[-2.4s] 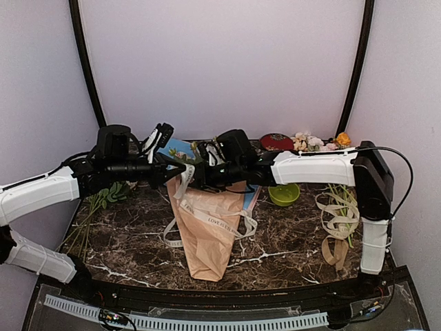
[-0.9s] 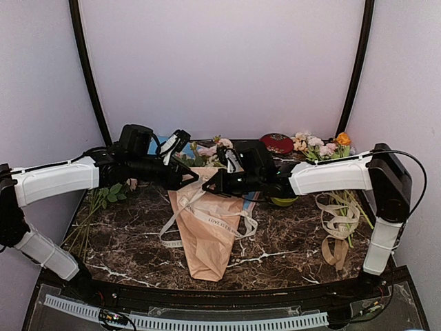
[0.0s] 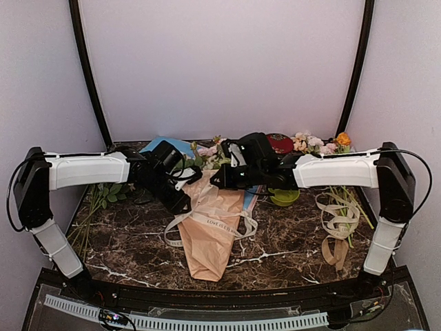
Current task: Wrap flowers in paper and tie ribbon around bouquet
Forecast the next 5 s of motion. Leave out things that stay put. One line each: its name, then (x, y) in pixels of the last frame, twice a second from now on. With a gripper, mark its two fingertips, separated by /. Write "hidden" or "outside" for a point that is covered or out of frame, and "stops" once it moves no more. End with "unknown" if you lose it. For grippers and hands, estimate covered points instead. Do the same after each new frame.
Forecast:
cream ribbon with printed lettering: (207, 219) (205, 217) (204, 215) (202, 213) (196, 216) (193, 217) (194, 217) (194, 216) (193, 212) (193, 206) (196, 207)
robot's left gripper: (181, 202)/(190, 211) (184, 205)/(185, 205) (181, 191)/(181, 191) (175, 174)/(175, 174) (136, 166)/(148, 172) (154, 183)/(160, 187) (146, 199)/(163, 204) (157, 208)/(159, 208) (163, 171)/(163, 171) (183, 166)/(183, 167) (179, 153)/(179, 153)
robot's right gripper: (212, 181)/(212, 181) (210, 182)/(210, 182) (206, 197)/(206, 197) (211, 211)/(211, 211) (212, 213)/(212, 213) (212, 212)/(212, 212) (211, 213)/(212, 213) (211, 210)/(211, 210) (207, 204)/(208, 204) (203, 199)/(203, 199) (207, 211)/(207, 211)

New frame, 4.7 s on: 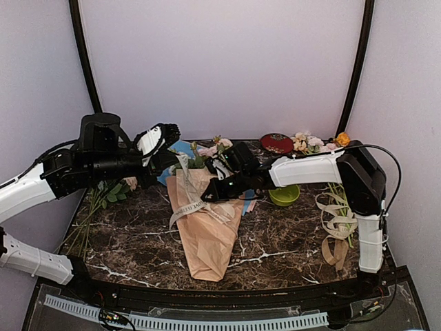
cream ribbon with printed lettering: (194, 203) (198, 210) (202, 216) (203, 217) (204, 218) (205, 218) (205, 218) (205, 216) (203, 212) (197, 212) (195, 219)
robot's left gripper: (180, 158)/(180, 159) (180, 155)/(180, 155) (181, 156)/(181, 157) (183, 158)/(183, 159) (188, 164)/(189, 165) (186, 179)/(196, 194) (191, 184)/(198, 190) (199, 190)/(199, 191) (175, 157)/(175, 157) (141, 156)/(142, 156) (137, 173)/(148, 194)
robot's right gripper: (203, 199)/(203, 199) (211, 216)/(212, 216) (214, 209)/(221, 208) (192, 191)/(201, 188) (189, 177)/(189, 177) (194, 179)/(194, 179) (197, 179)/(197, 179) (200, 179)/(200, 179) (203, 188)/(203, 188) (196, 186)/(196, 186) (196, 197)/(196, 197)

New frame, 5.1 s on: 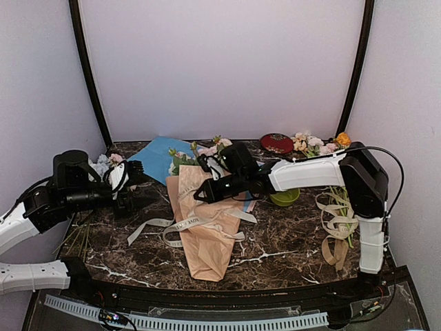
robot's left gripper: (151, 180)/(158, 200) (199, 213)/(200, 228) (197, 207)/(200, 225) (196, 216)/(196, 218) (197, 213)/(197, 214) (198, 213)/(199, 213) (202, 208)/(202, 208) (204, 203)/(205, 203) (206, 208)/(206, 209) (206, 211)/(206, 211) (207, 206)/(207, 207)
robot's right gripper: (195, 197)/(196, 197) (197, 195)/(204, 195) (206, 200)/(214, 200) (217, 203)/(225, 203) (235, 210)/(244, 207) (244, 217)/(244, 217) (234, 211)/(234, 211) (213, 220)/(213, 220) (222, 237)/(223, 238) (232, 223)/(238, 223) (225, 206)/(234, 204)

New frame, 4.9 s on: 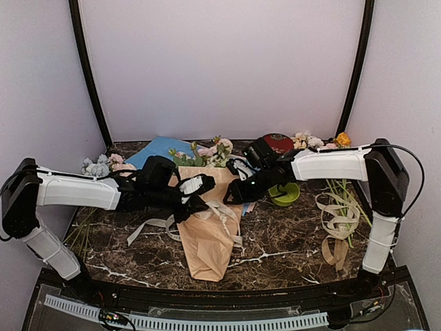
cream ribbon with printed lettering: (194, 220) (195, 220) (195, 220) (194, 221) (193, 226) (192, 230) stops
robot's left gripper: (207, 207)/(207, 208) (207, 205)/(207, 206) (208, 202)/(208, 203) (207, 199)/(207, 200) (208, 219)/(208, 220) stops
robot's right gripper: (225, 202)/(233, 201) (229, 220)/(234, 220) (214, 218)/(219, 218) (204, 238)/(206, 238) (212, 244)/(216, 245) (228, 225)/(234, 225) (218, 245)/(222, 243) (213, 258)/(221, 253) (218, 262)/(226, 257) (219, 267)/(226, 263) (226, 266)/(227, 266)

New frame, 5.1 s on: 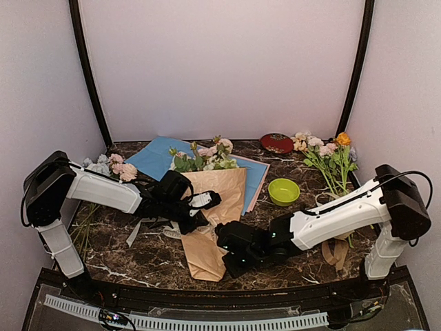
bouquet wrapped in peach paper: (207, 205) (207, 205) (207, 205) (207, 205) (207, 205) (207, 205) (207, 205) (207, 205) (216, 194) (223, 186) (219, 188)
cream ribbon with printed lettering: (190, 231) (192, 228) (192, 223) (192, 221) (193, 217) (194, 203) (194, 195) (190, 194) (211, 200) (233, 211) (231, 218)
robot's left gripper: (207, 223)/(207, 223) (205, 210)/(210, 225) (165, 185)/(177, 194) (133, 224)/(150, 227) (146, 222)/(147, 222) (142, 190)/(142, 190) (147, 190)/(147, 190) (168, 183)/(168, 183) (106, 196)/(106, 196) (83, 219)/(83, 218) (76, 223)/(76, 223)
robot's right gripper: (229, 264)/(229, 264) (230, 250)/(230, 250) (232, 238)/(232, 238) (227, 229)/(227, 229) (214, 192)/(214, 192) (227, 136)/(227, 136) (209, 125)/(210, 125) (202, 118)/(202, 118) (352, 147)/(352, 147) (384, 198)/(384, 198) (385, 203)/(385, 203)

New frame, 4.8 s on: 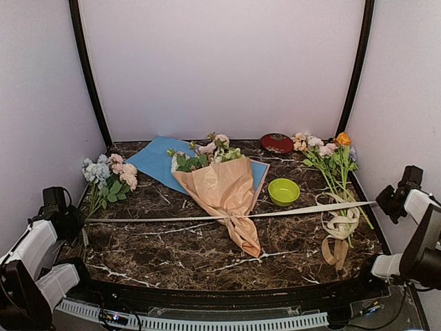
bouquet wrapped in peach paper: (220, 188) (219, 189) (217, 191) (214, 193) (207, 196) (207, 197) (209, 191) (212, 180) stops
cream ribbon with printed lettering: (231, 217) (231, 218) (214, 217) (186, 214) (182, 216) (200, 219) (211, 215) (218, 210) (219, 212) stops
robot's left gripper: (79, 223)/(79, 222) (75, 224)/(75, 224) (110, 165)/(110, 165) (131, 140)/(132, 140) (143, 125)/(144, 125) (112, 138)/(112, 138) (72, 179)/(72, 178) (65, 186)/(65, 186) (65, 186)/(65, 186) (64, 187)/(64, 187) (66, 168)/(66, 168)
robot's right gripper: (384, 203)/(384, 203) (384, 203)/(384, 203) (313, 176)/(313, 176) (237, 236)/(237, 236) (229, 220)/(229, 220) (339, 148)/(339, 148) (361, 195)/(361, 195) (372, 219)/(372, 219) (374, 231)/(374, 231) (377, 232)/(377, 232) (367, 197)/(367, 197)

